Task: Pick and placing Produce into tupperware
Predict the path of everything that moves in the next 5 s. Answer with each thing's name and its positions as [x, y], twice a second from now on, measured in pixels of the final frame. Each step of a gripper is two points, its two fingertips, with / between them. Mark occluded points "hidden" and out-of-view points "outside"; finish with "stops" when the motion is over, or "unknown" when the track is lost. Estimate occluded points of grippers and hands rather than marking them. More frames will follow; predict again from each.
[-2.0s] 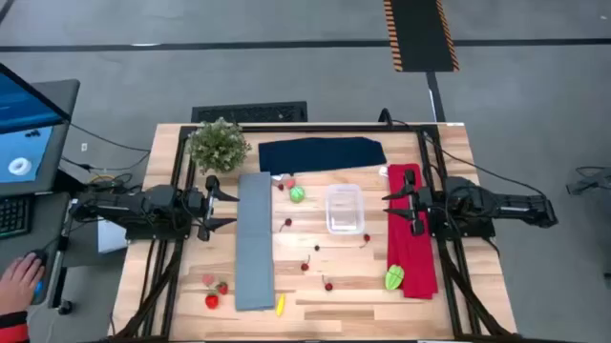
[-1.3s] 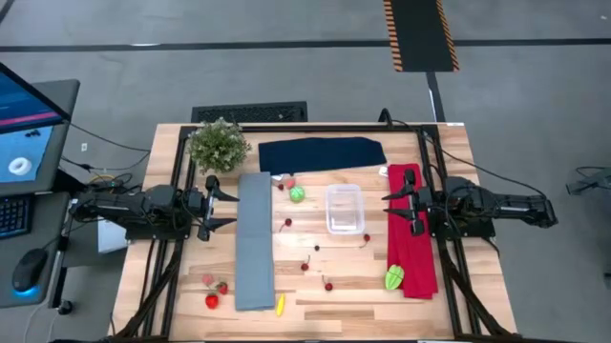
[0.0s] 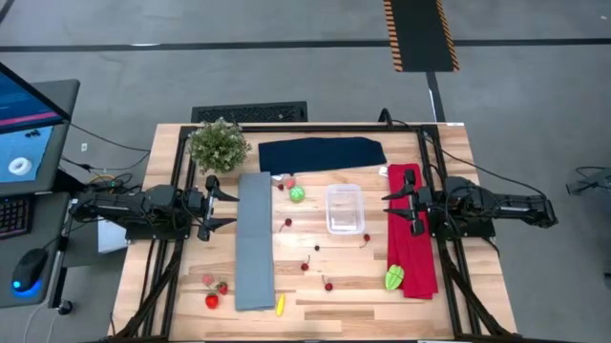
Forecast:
robot's left gripper: [240, 202]/[238, 220] [240, 201]/[238, 219] [240, 199]/[238, 218] [238, 197]/[235, 215] [238, 192]/[237, 208] [236, 183]/[234, 198] [260, 187]/[261, 203] [290, 203]/[292, 220] [301, 212]/[303, 227] stops
robot's right gripper: [384, 210]/[382, 199] [384, 210]/[382, 199] [383, 209]/[382, 198] [387, 209]/[386, 197] [396, 208]/[392, 197] [383, 206]/[380, 195] [371, 232]/[368, 221] [380, 254]/[378, 243] [387, 255]/[387, 248] [376, 260]/[373, 253] [362, 254]/[358, 248]

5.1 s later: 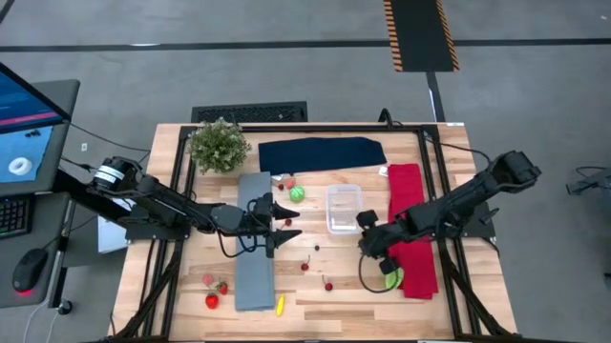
robot's left gripper: [300, 215]/[302, 231] [300, 215]/[302, 231] [300, 215]/[302, 231] [300, 215]/[302, 231] [300, 215]/[302, 231] [300, 216]/[302, 232] [300, 220]/[301, 236] [300, 220]/[301, 236] [300, 216]/[301, 234] [305, 221]/[306, 239] [290, 206]/[298, 220]
robot's right gripper: [361, 253]/[358, 247] [362, 249]/[359, 243] [361, 246]/[360, 245] [355, 249]/[355, 249] [345, 240]/[345, 240] [336, 207]/[336, 207] [337, 206]/[337, 205] [336, 210]/[335, 204] [358, 248]/[355, 242] [382, 272]/[381, 265] [358, 261]/[359, 256]

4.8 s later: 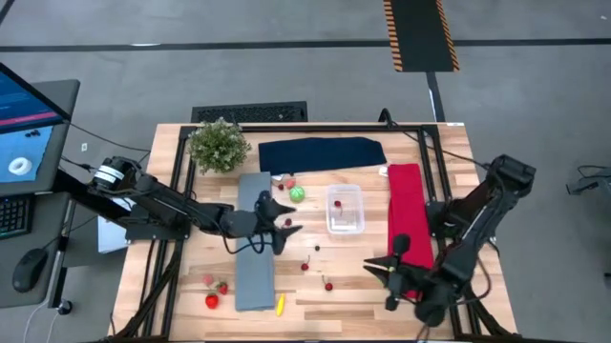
dark red cherry: [287, 223] [287, 223] [287, 223] [287, 223] [287, 223] [287, 223] [287, 223] [288, 222] hidden [313, 226] [316, 233]
robot's left gripper: [297, 210]/[303, 226] [279, 208]/[288, 220] [276, 214]/[285, 225] [276, 216]/[285, 227] [276, 217]/[285, 229] [277, 219]/[286, 231] [279, 219]/[288, 231] [280, 220]/[287, 229] [284, 225]/[284, 225] [302, 224]/[302, 224] [321, 235]/[321, 235]
robot's right gripper: [365, 267]/[365, 261] [353, 259]/[354, 253] [353, 262]/[354, 256] [355, 266]/[356, 260] [355, 267]/[355, 261] [354, 268]/[355, 262] [354, 268]/[355, 262] [354, 269]/[355, 263] [355, 270]/[355, 264] [355, 270]/[355, 264] [361, 267]/[362, 261]

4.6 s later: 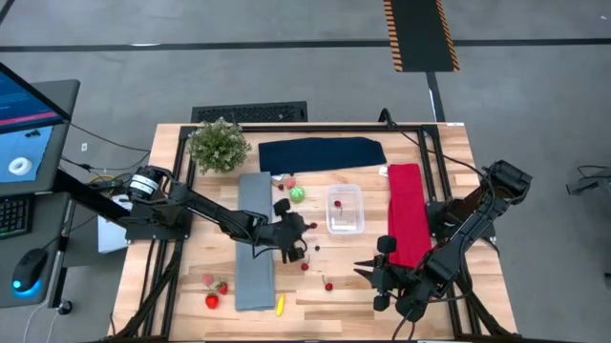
dark red cherry: [313, 226] [317, 234] [320, 243] [322, 247] [325, 227] [328, 199] [327, 191] [337, 187] [343, 193] [345, 204] [347, 209]
robot's left gripper: [309, 227]/[309, 227] [321, 237]/[321, 237] [321, 242]/[321, 242] [319, 247]/[319, 247] [323, 233]/[323, 233] [324, 194]/[324, 194] [324, 195]/[324, 195] [338, 197]/[338, 197] [342, 194]/[342, 194] [340, 210]/[340, 210] [342, 205]/[344, 210]
robot's right gripper: [355, 270]/[355, 263] [367, 267]/[368, 261] [371, 320]/[368, 313] [380, 274]/[377, 267] [395, 246]/[393, 239] [394, 239]/[392, 233] stops

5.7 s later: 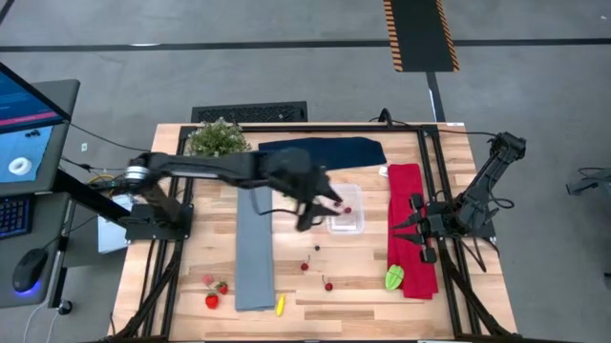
robot's left gripper: [343, 201]/[341, 212] [283, 203]/[280, 217] [277, 224]/[273, 237] [278, 238]/[274, 252] [279, 238]/[274, 252] [281, 233]/[277, 247] [281, 233]/[277, 247] [279, 226]/[277, 240] [280, 216]/[278, 230] [283, 227]/[280, 240] [278, 234]/[274, 247]
robot's right gripper: [391, 236]/[390, 229] [392, 237]/[390, 231] [389, 241]/[388, 235] [391, 260]/[386, 244] [395, 274]/[389, 257] [398, 276]/[393, 258] [394, 281]/[396, 266] [385, 286]/[395, 279] [386, 292]/[400, 292] [366, 276]/[379, 280] [382, 268]/[398, 272]

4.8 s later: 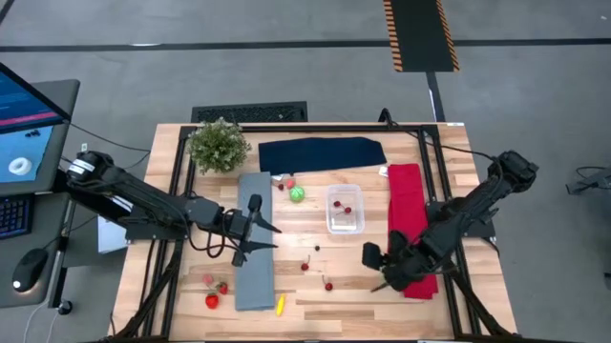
robot's right gripper: [367, 266]/[381, 271] [382, 274]/[399, 278] [383, 283]/[401, 286] [384, 281]/[401, 284] [383, 280]/[403, 284] [381, 279]/[403, 283] [381, 274]/[403, 279] [381, 274]/[402, 280] [381, 276]/[399, 281] stops

